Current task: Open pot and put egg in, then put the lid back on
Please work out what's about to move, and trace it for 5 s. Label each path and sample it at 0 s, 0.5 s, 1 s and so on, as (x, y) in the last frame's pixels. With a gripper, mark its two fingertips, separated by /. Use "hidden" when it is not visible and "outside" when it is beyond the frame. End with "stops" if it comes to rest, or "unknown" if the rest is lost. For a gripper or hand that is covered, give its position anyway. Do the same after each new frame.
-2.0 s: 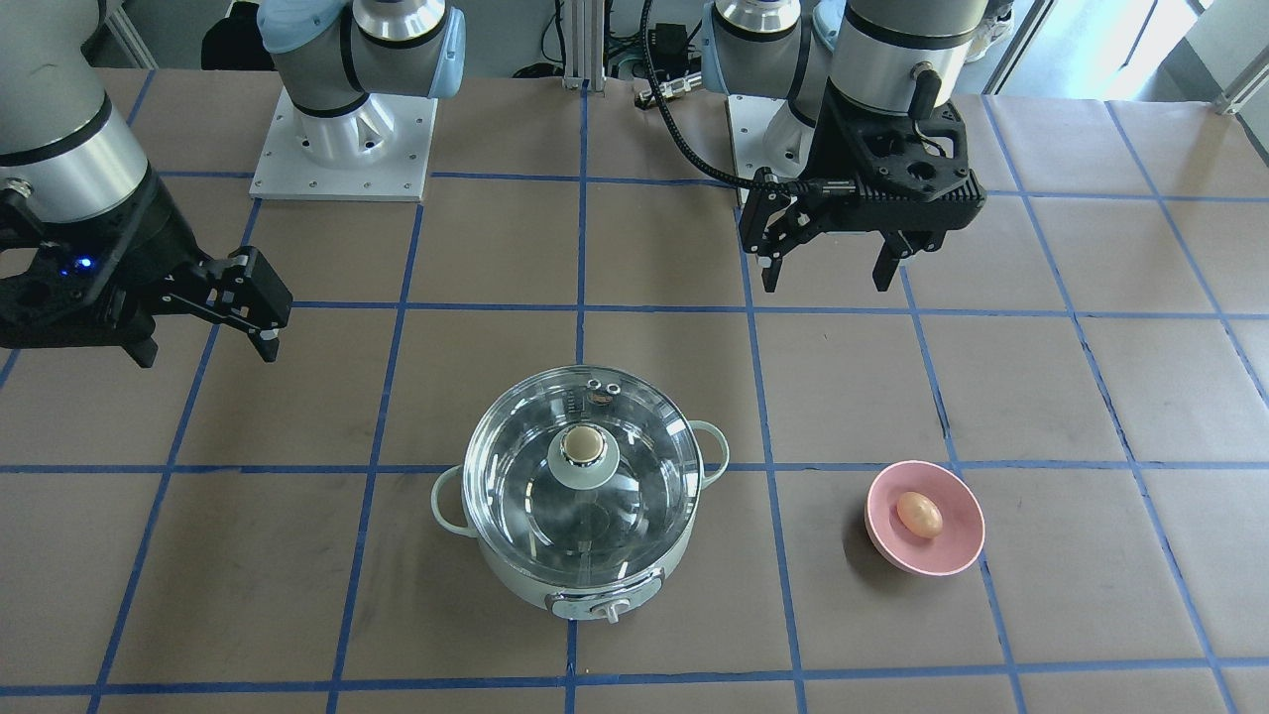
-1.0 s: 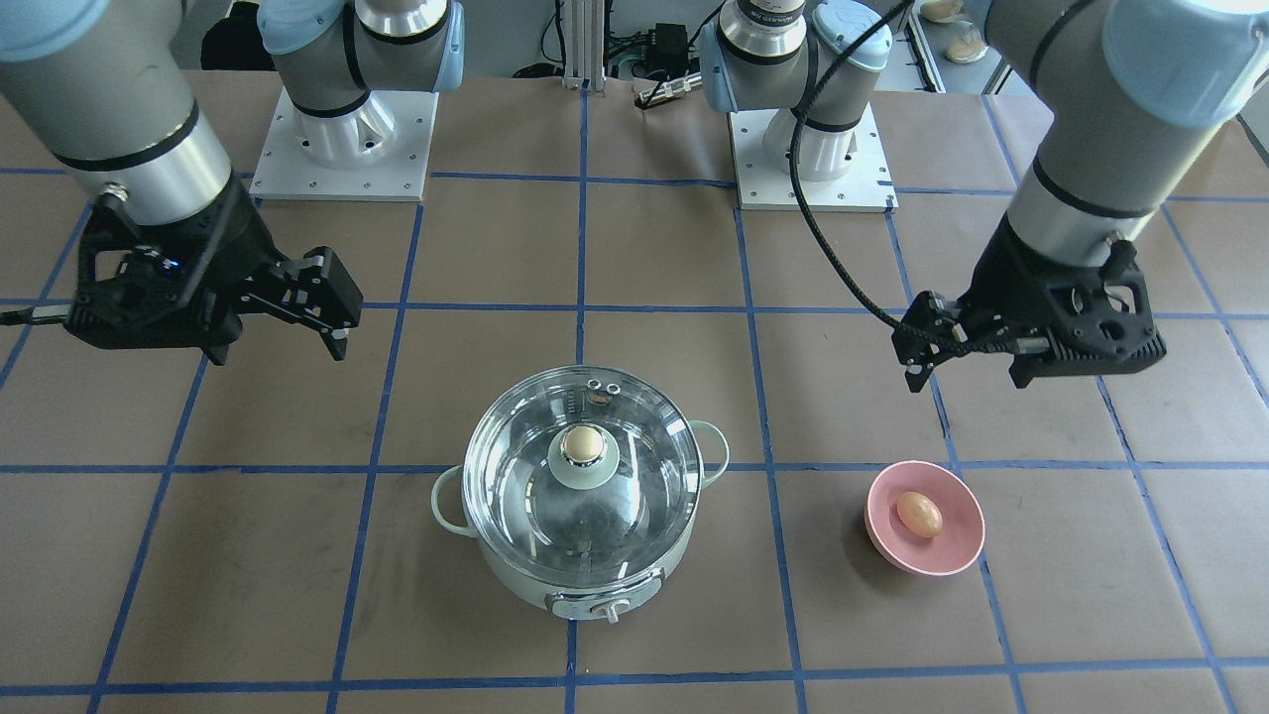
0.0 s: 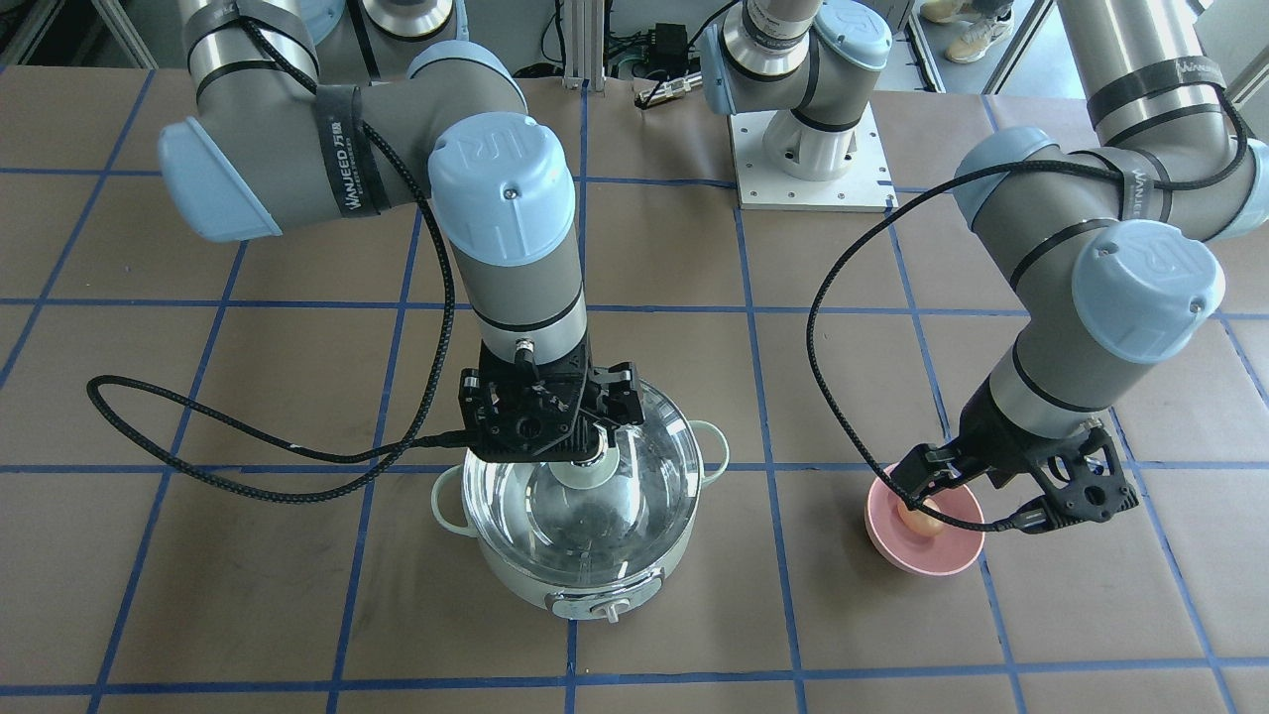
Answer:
glass pot lid with knob: (581, 474) (579, 474) (577, 474) (532, 468) (371, 447) (216, 426) (213, 428) (211, 429) (208, 430) stops
brown egg: (918, 514) hidden hidden hidden hidden (922, 520) (919, 522) (917, 524) (913, 525) (897, 511) (881, 498)
robot's left gripper: (988, 485)/(911, 506) (976, 513)/(902, 536) (982, 519)/(911, 541) (963, 517)/(895, 536) (955, 513)/(887, 530) (954, 512)/(887, 527) (943, 508)/(878, 522) (936, 507)/(874, 520) (922, 514)/(890, 521) (939, 510)/(906, 518) (957, 488)/(917, 494)
robot's right gripper: (607, 445)/(514, 447) (628, 442)/(542, 446) (608, 449)/(561, 451) (592, 427)/(542, 431) (414, 390)/(356, 395) (240, 390)/(179, 391) (222, 395)/(163, 395) (223, 398)/(164, 399) (228, 399)/(169, 400) (225, 395)/(166, 396) (221, 390)/(162, 391)

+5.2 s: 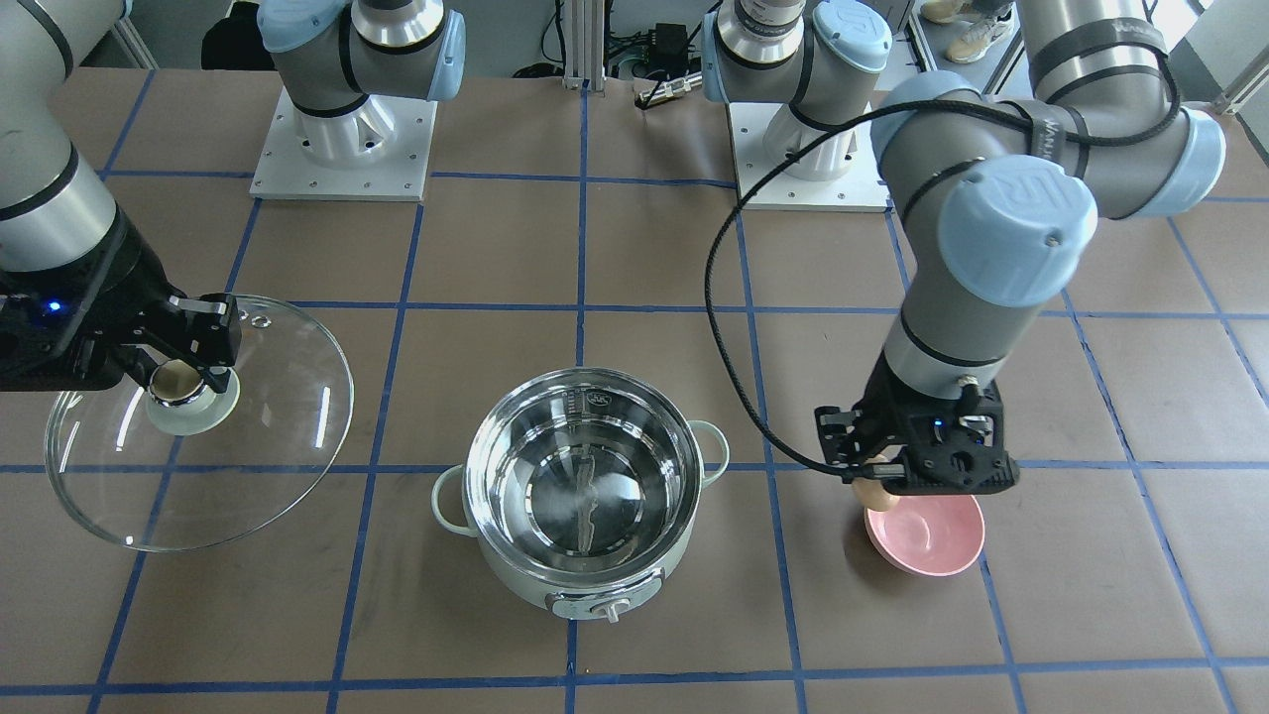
glass pot lid with knob: (200, 422) (200, 428) (200, 434) (204, 438) (218, 436) (228, 434) (229, 434) (230, 434) (231, 434) (234, 434) (242, 431)
brown egg: (874, 492) (765, 485) (655, 477) (575, 473) (574, 477) (573, 481) (572, 484) (571, 487) (571, 488) (572, 489) (581, 509)
robot's left gripper: (902, 479)/(857, 482) (691, 425)/(644, 420) (601, 435)/(557, 430) (597, 471)/(554, 472) (598, 487)/(557, 490) (598, 490)/(558, 495) (599, 492)/(560, 496) (600, 495)/(561, 499) (599, 495)/(560, 499) (610, 494)/(552, 499) (630, 480)/(549, 488)
robot's right gripper: (220, 389)/(161, 389) (222, 389)/(162, 390) (215, 399)/(155, 400) (223, 401)/(163, 402) (238, 399)/(180, 402) (245, 397)/(187, 401) stops

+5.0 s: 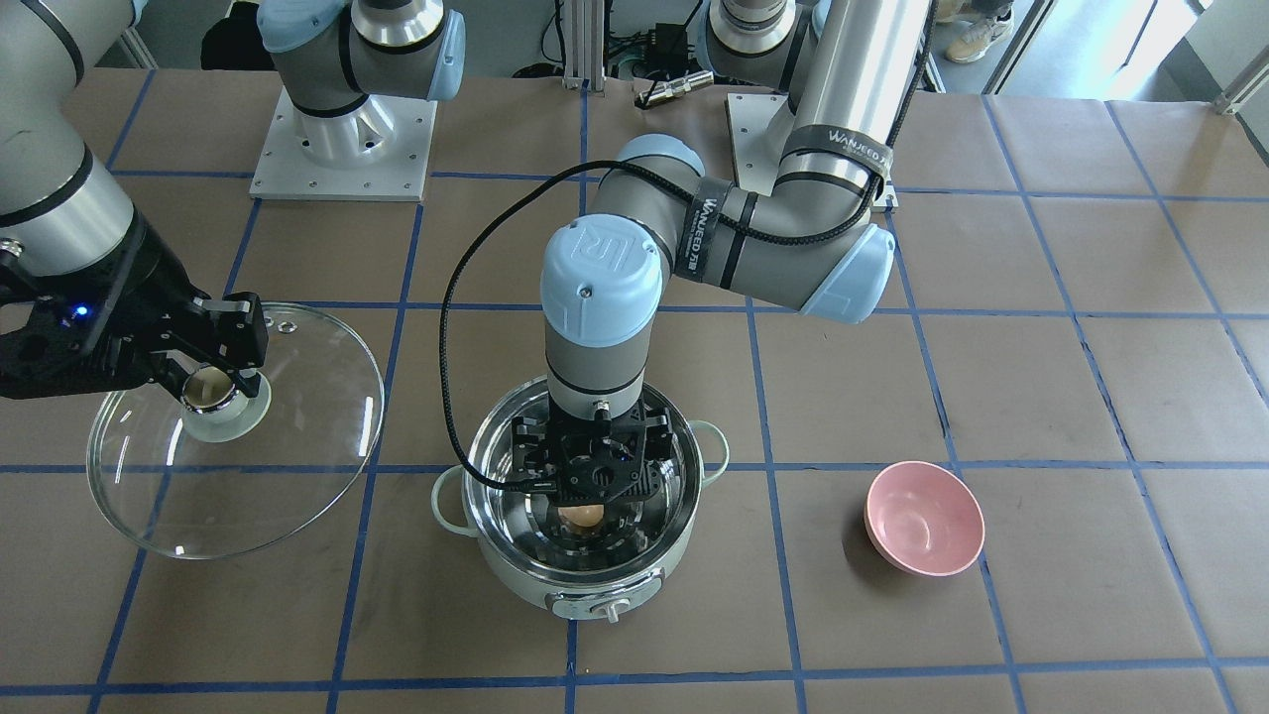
glass pot lid with knob: (236, 430) (324, 436) (412, 441) (499, 447) (547, 460) (571, 468) (576, 472) stops
robot's left gripper: (627, 482)/(548, 489) (732, 434)/(641, 449) (930, 354)/(836, 376) (1004, 304)/(904, 323) (933, 286)/(832, 296) (891, 249)/(792, 250) (891, 249)/(792, 249) (894, 267)/(797, 268) (899, 273)/(801, 275) (899, 271)/(801, 272) (886, 275)/(789, 275)
robot's right gripper: (252, 394)/(194, 399) (288, 389)/(230, 396) (419, 382)/(366, 395) (519, 404)/(470, 423) (571, 427)/(525, 447) (598, 428)/(555, 447) (603, 436)/(560, 456) stops

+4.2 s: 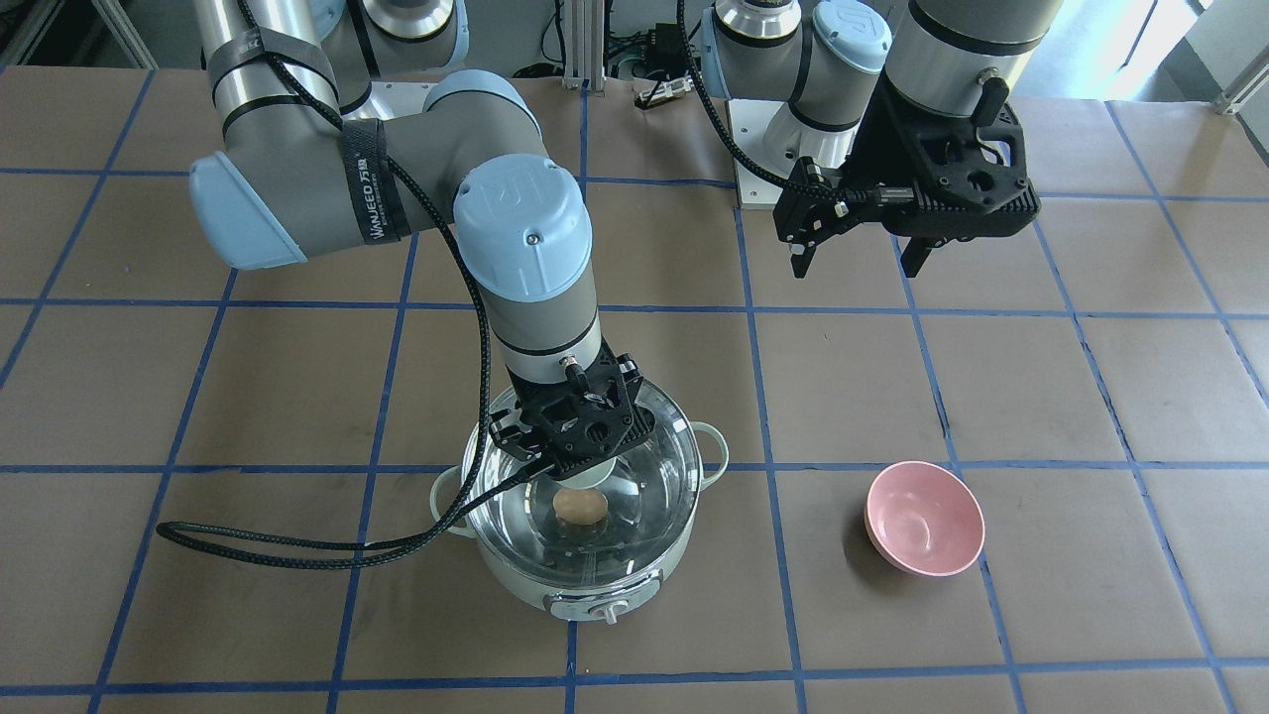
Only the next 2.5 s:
robot's right gripper: (599, 441)/(557, 460) (599, 441)/(556, 461) (600, 441)/(557, 461) (614, 413)/(534, 449) (561, 377)/(465, 398) (383, 354)/(276, 349)

